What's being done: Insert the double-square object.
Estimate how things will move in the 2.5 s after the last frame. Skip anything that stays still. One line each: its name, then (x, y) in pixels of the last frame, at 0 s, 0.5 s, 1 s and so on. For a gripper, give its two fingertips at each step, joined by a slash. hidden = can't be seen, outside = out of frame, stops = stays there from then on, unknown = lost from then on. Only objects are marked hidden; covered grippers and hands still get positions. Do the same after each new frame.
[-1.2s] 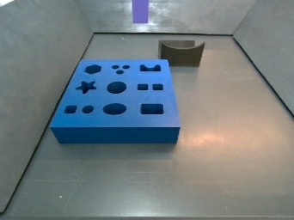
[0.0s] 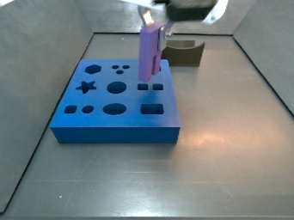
purple double-square peg: (151, 52) (149, 55) (147, 54) (153, 59) (152, 63) (152, 77)
robot gripper: (162, 50)/(152, 46) (160, 55)/(152, 50) (159, 56)/(153, 51) (162, 63)/(161, 56) (162, 67)/(161, 60) (161, 80)/(161, 74)

